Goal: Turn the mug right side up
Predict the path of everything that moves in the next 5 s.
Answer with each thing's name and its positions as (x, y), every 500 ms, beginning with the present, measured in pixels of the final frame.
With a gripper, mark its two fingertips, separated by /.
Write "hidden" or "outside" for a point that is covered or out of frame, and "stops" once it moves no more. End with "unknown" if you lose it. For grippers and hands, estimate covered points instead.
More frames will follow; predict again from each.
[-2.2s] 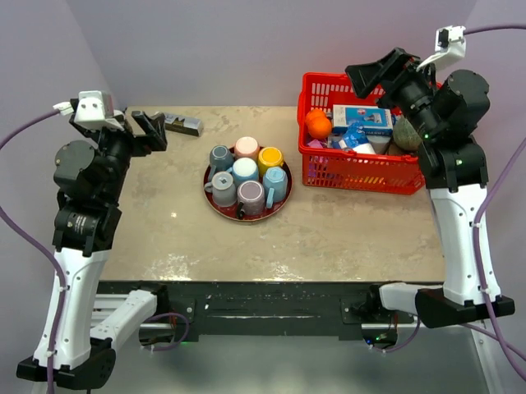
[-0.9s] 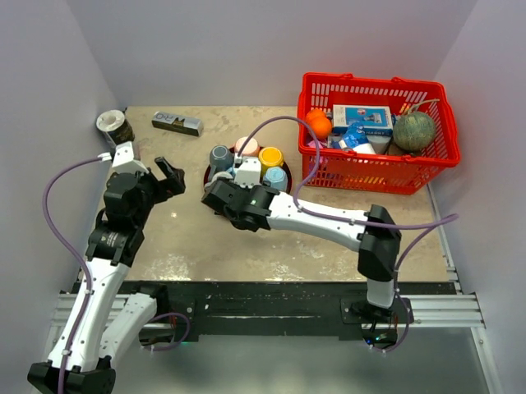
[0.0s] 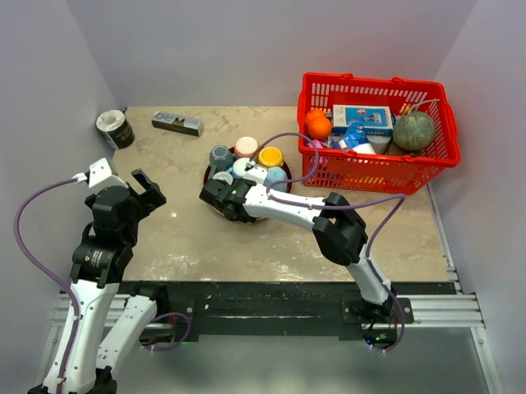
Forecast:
purple mug with black handle: hidden hidden hidden (248, 174) (236, 132) (231, 98) (220, 87) (214, 97) (208, 108) (207, 112) (209, 112)
robot's left gripper: (126, 201)/(156, 185) (125, 204)/(154, 188) (127, 206)/(157, 191) (143, 201)/(171, 189) (166, 156)/(188, 155) (201, 133)/(208, 139) (212, 129)/(208, 136) (222, 133)/(219, 137) (221, 138)/(219, 139) (216, 141)/(215, 142) (218, 141)/(217, 142)
robot's right gripper: (239, 204)/(253, 210) (243, 206)/(246, 207) (244, 205)/(246, 206) (243, 189)/(246, 190) (234, 154)/(237, 155) (240, 107)/(242, 107) (226, 114)/(227, 113) (215, 125)/(216, 124) (214, 132)/(215, 131) (219, 138)/(220, 137) (218, 140)/(218, 139)

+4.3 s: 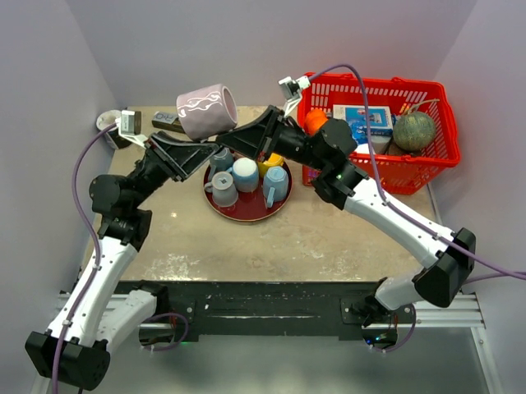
purple mug with black handle: (207, 112) (208, 112) (209, 112) (210, 118) (188, 128) (169, 147) (159, 167) hidden hidden hidden (131, 175)
robot's left gripper: (218, 142)/(217, 144) (217, 141)/(216, 142) (218, 140)/(217, 140) (215, 143)/(216, 143) (191, 144)/(194, 143) (162, 167)/(166, 166) (158, 179)/(162, 178) (147, 186)/(151, 185) (132, 190)/(136, 189) (122, 194)/(148, 185) (113, 177)/(141, 164)
robot's right gripper: (217, 138)/(218, 137) (218, 140)/(219, 139) (218, 139)/(218, 138) (216, 147)/(225, 145) (209, 167)/(229, 167) (221, 169)/(246, 171) (237, 170)/(263, 172) (250, 166)/(277, 167) (255, 165)/(282, 165) (259, 164)/(287, 163) (257, 184)/(284, 183)

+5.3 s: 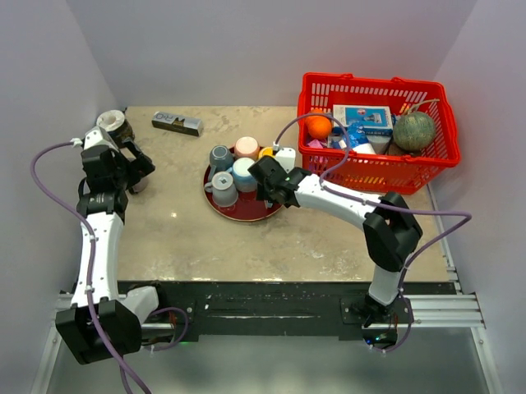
light blue faceted mug: (275, 185) (275, 185) (275, 184) (271, 177) (254, 143) (238, 122) (227, 124) (224, 122) (230, 123) (236, 128) (209, 132)
robot's left gripper: (123, 175)/(148, 160) (134, 173)/(158, 159) (139, 171)/(163, 158) (158, 161)/(179, 152) (217, 170)/(224, 169) (232, 160)/(228, 162) (232, 150)/(224, 150) (231, 147)/(227, 146) (232, 146)/(231, 145) (235, 145)/(236, 144) (204, 145)/(208, 144)
robot's right gripper: (266, 194)/(286, 196) (269, 194)/(282, 196) (273, 194)/(275, 195) (273, 192)/(276, 192) (255, 157)/(258, 158) (242, 137)/(244, 137) (232, 144)/(234, 144) (229, 143)/(231, 143) (231, 142)/(233, 142) (234, 149)/(255, 152) (253, 157)/(277, 164)

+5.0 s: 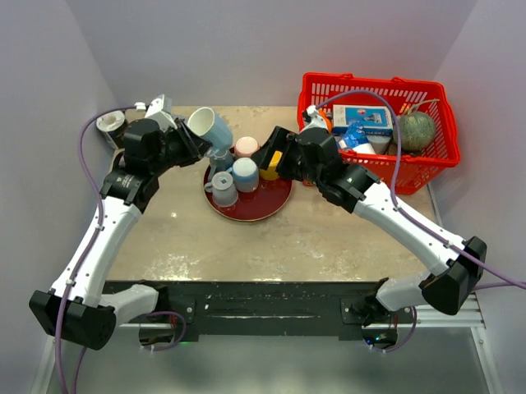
light blue faceted mug: (211, 130) (178, 159) (164, 165) stops
light grey footed mug: (223, 189) (223, 189) (223, 189) (223, 189) (223, 189) (223, 189) (222, 189) (221, 189) (222, 189) (232, 195) (245, 199)
robot's left gripper: (206, 144)/(210, 143) (173, 175)/(178, 174) (158, 177)/(162, 176) (163, 176)/(167, 175) (159, 172)/(173, 168) (157, 164)/(181, 157) (185, 173)/(208, 173) (196, 174)/(207, 174) (201, 178)/(207, 178) (214, 185)/(219, 185) (227, 194)/(233, 195)
robot's right gripper: (252, 156)/(277, 164) (255, 161)/(280, 168) (262, 161)/(286, 169) (265, 160)/(290, 169) (266, 161)/(292, 170) (265, 162)/(292, 172) (261, 169)/(287, 177) (261, 170)/(286, 178) (261, 171)/(287, 179) (256, 176)/(281, 184) (250, 189)/(274, 194)

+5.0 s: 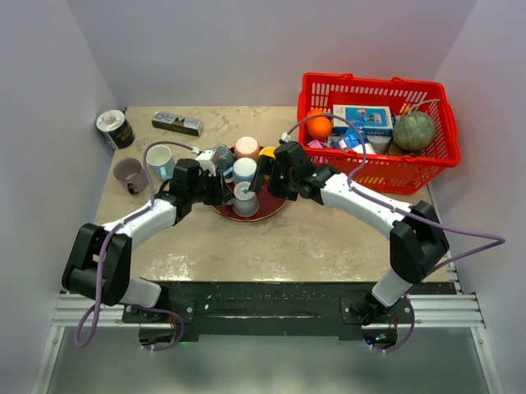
light grey footed mug: (245, 199) (246, 199) (247, 199) (250, 198) (254, 197) (258, 196) (260, 190) (262, 176) (260, 141) (248, 114) (239, 108)
robot's left gripper: (227, 194)/(233, 195) (219, 188)/(234, 197) (226, 195)/(237, 204) (231, 194)/(239, 201) (241, 198)/(245, 203) (245, 198)/(248, 201) (247, 197)/(250, 199) (251, 183)/(254, 183) (249, 151)/(251, 151) (239, 127)/(240, 127) (233, 125)/(234, 125)
robot's right gripper: (250, 189)/(274, 194) (252, 189)/(277, 193) (254, 191)/(278, 195) (256, 190)/(281, 195) (257, 192)/(282, 196) (258, 191)/(283, 195) (260, 186)/(285, 190) (264, 168)/(288, 174) (256, 161)/(272, 162) (248, 147)/(258, 146) (240, 132)/(242, 132)

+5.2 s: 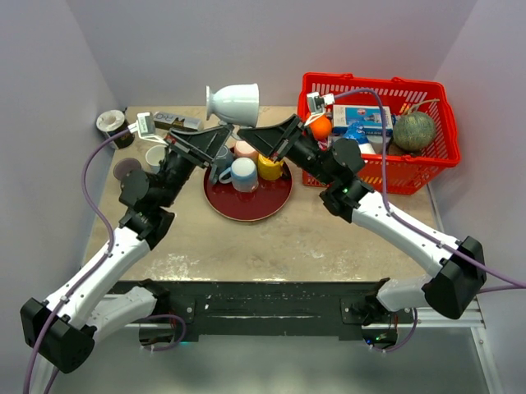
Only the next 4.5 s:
light grey footed mug: (234, 106) (219, 122) (200, 158) (179, 185) hidden hidden (190, 164) stops
robot's left gripper: (231, 125)/(232, 125) (218, 139)/(234, 136) (165, 170)/(191, 156) (144, 177)/(174, 162) (148, 180)/(178, 166) (147, 182)/(177, 168) (148, 181)/(179, 168) (147, 175)/(179, 164) (164, 174)/(196, 168) (169, 176)/(201, 171)
robot's right gripper: (238, 132)/(239, 132) (229, 140)/(230, 140) (203, 177)/(206, 176) (184, 194)/(187, 193) (190, 190)/(194, 188) (193, 175)/(196, 173) (188, 176)/(207, 170) (182, 151)/(209, 150) (232, 155)/(253, 164) (228, 158)/(246, 172)

